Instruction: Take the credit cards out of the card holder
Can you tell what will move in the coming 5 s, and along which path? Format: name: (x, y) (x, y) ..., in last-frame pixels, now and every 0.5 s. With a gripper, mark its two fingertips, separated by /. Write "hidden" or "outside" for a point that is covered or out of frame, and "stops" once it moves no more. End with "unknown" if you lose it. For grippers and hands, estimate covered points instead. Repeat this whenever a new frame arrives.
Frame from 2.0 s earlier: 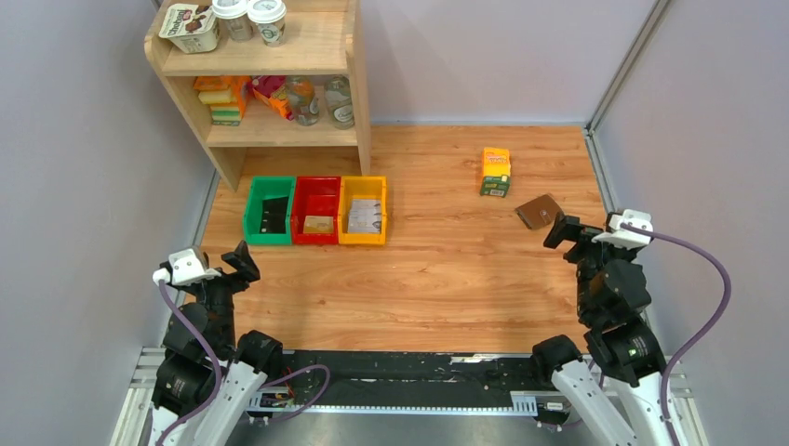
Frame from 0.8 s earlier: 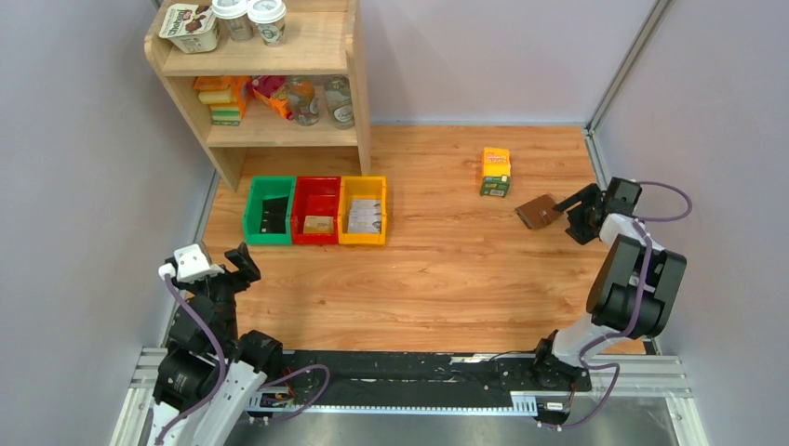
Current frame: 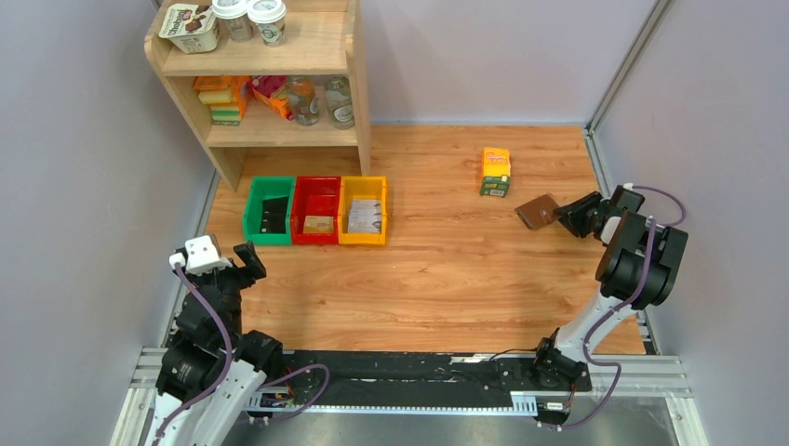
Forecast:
brown leather card holder: (539, 212) (527, 212) (481, 225) (420, 264) (403, 277) (403, 277) (403, 277) (403, 277) (408, 277) stops
robot's left gripper: (215, 250)/(250, 240) (226, 246)/(261, 239) (286, 234)/(316, 238) (334, 246)/(358, 250) (350, 274)/(373, 271) (365, 277)/(385, 272) (375, 281)/(395, 276) (388, 281)/(404, 278) (396, 278)/(396, 278) stops
robot's right gripper: (558, 209)/(562, 217) (554, 210)/(554, 211) (496, 216)/(496, 216) (421, 258)/(421, 258) (415, 260)/(424, 261) (416, 277)/(421, 277) (415, 280)/(420, 280) (413, 284)/(417, 284) (413, 285)/(420, 285) (409, 269)/(422, 267) (409, 273)/(422, 272)

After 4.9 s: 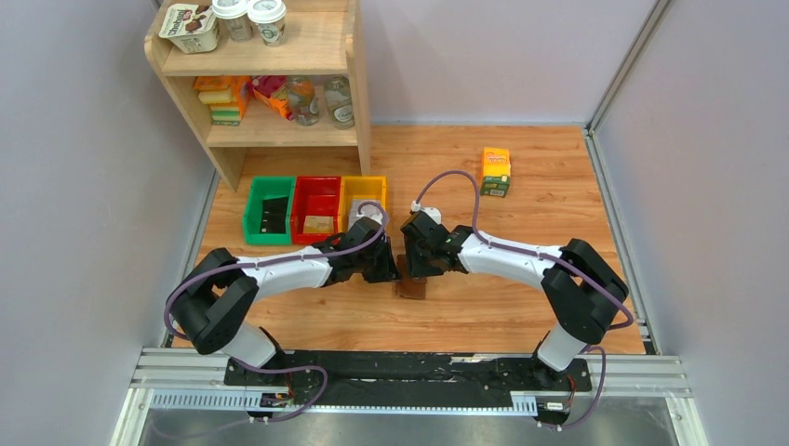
brown leather card holder: (412, 277) (408, 277) (405, 274) (399, 266) (394, 261) (397, 254) (400, 251) (404, 254) (416, 262) (410, 266) (409, 267)
robot's left gripper: (400, 277)/(400, 277) (397, 277)/(397, 277) (395, 272)/(395, 272) (391, 267)/(391, 267) (383, 261)/(383, 261) (389, 255)/(389, 255) (391, 251)/(391, 251) (395, 256)/(395, 256) (407, 262)/(407, 262) (400, 268)/(400, 268) (398, 268)/(398, 268)
robot's right gripper: (410, 273)/(421, 272) (410, 274)/(417, 274) (413, 270)/(413, 270) (423, 266)/(423, 266) (425, 259)/(447, 259) (401, 255)/(421, 254) (414, 257)/(425, 257) (424, 249)/(439, 249) (429, 257)/(449, 258) (413, 256)/(434, 258) (424, 259)/(432, 260)

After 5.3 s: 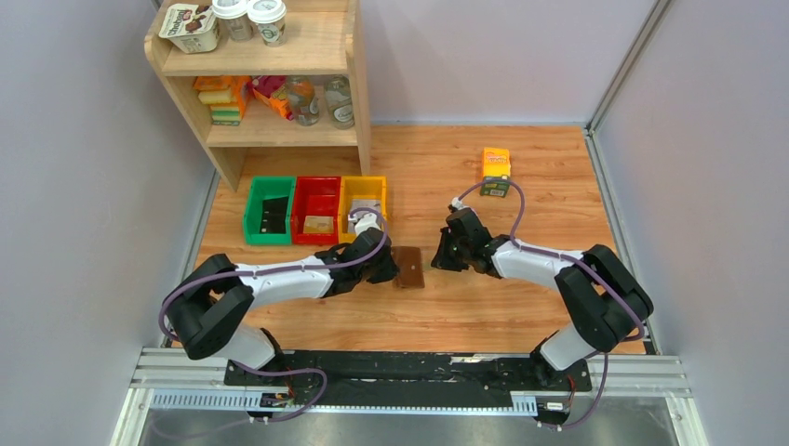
brown leather card holder: (408, 267) (404, 269) (404, 270) (404, 270) (418, 278) (430, 270) (429, 263) (427, 270) (435, 271) stops
robot's left gripper: (398, 269)/(398, 269) (377, 264)/(402, 262) (397, 247)/(423, 247) (397, 252)/(420, 254) (398, 255)/(416, 256) (372, 263)/(391, 264) (356, 266)/(377, 262) (380, 267)/(398, 264) (402, 264)/(418, 263) (413, 266)/(429, 264) (425, 268)/(440, 267)
robot's right gripper: (434, 263)/(434, 263) (430, 261)/(430, 261) (432, 266)/(432, 266) (432, 265)/(432, 265) (433, 263)/(433, 263) (439, 247)/(439, 247) (422, 264)/(422, 264) (465, 264)/(465, 264) (480, 275)/(480, 275) stops

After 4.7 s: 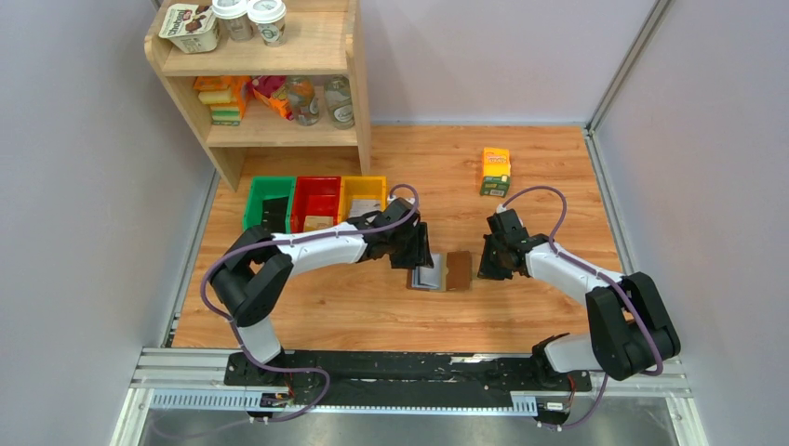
robot's left gripper: (418, 267)/(433, 265) (428, 268)/(443, 266) (402, 257)/(418, 255) (388, 270)/(405, 268) (393, 273)/(409, 271) (403, 272)/(415, 270) (404, 269)/(404, 269) (400, 270)/(400, 270) (417, 266)/(418, 266) (416, 269)/(418, 269) (439, 258)/(440, 258)
robot's right gripper: (480, 274)/(481, 275) (477, 266)/(483, 268) (464, 248)/(473, 249) (444, 257)/(449, 258) (456, 275)/(460, 275) (454, 273)/(457, 274) (451, 271)/(457, 273) (436, 258)/(444, 259) (448, 267)/(449, 267) (436, 265)/(437, 266) (448, 248)/(458, 249)

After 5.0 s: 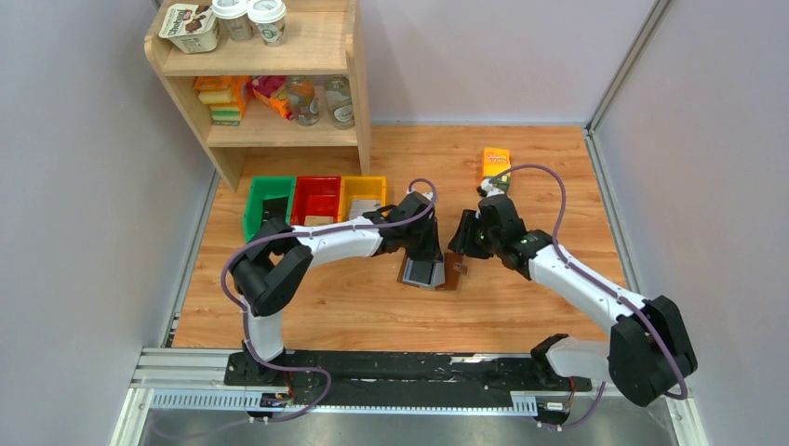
robot's left gripper: (441, 260)/(443, 260) (448, 266)/(449, 266) (426, 248)/(428, 248) (411, 268)/(412, 268) (407, 273)/(408, 273) (405, 275)/(406, 275) (393, 282)/(394, 282) (401, 264)/(402, 263) (407, 267)/(408, 267) stops
robot's right gripper: (450, 245)/(461, 247) (450, 256)/(456, 257) (449, 268)/(454, 269) (451, 262)/(460, 265) (431, 250)/(437, 251) (430, 263)/(439, 266) (421, 260)/(425, 261) stops

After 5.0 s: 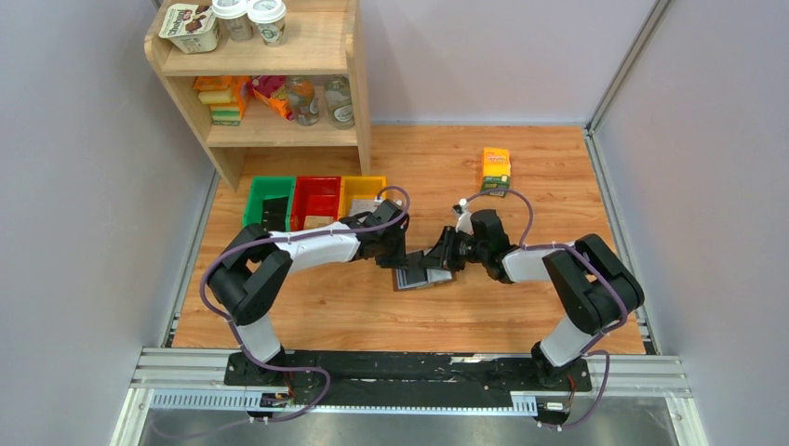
black credit card: (415, 266) (414, 269) (413, 268) (414, 267) (430, 265) (435, 272) (441, 272) (452, 260) (437, 242) hidden (408, 234)
robot's left gripper: (407, 267)/(408, 266) (404, 268)/(405, 268) (400, 265)/(401, 265) (398, 265)/(398, 265) (394, 272)/(394, 272) (410, 263)/(416, 262) (420, 272)/(425, 271) (414, 269)/(421, 269) (384, 223)/(403, 216) (386, 224)/(404, 214) (393, 231)/(403, 224)
robot's right gripper: (418, 262)/(421, 263) (414, 265)/(417, 266) (413, 266)/(413, 266) (419, 264)/(419, 264) (435, 263)/(435, 263) (441, 271)/(441, 271) (445, 270)/(445, 270) (457, 259)/(457, 259) (441, 242)/(441, 242) (418, 239)/(418, 239) (409, 239)/(409, 239)

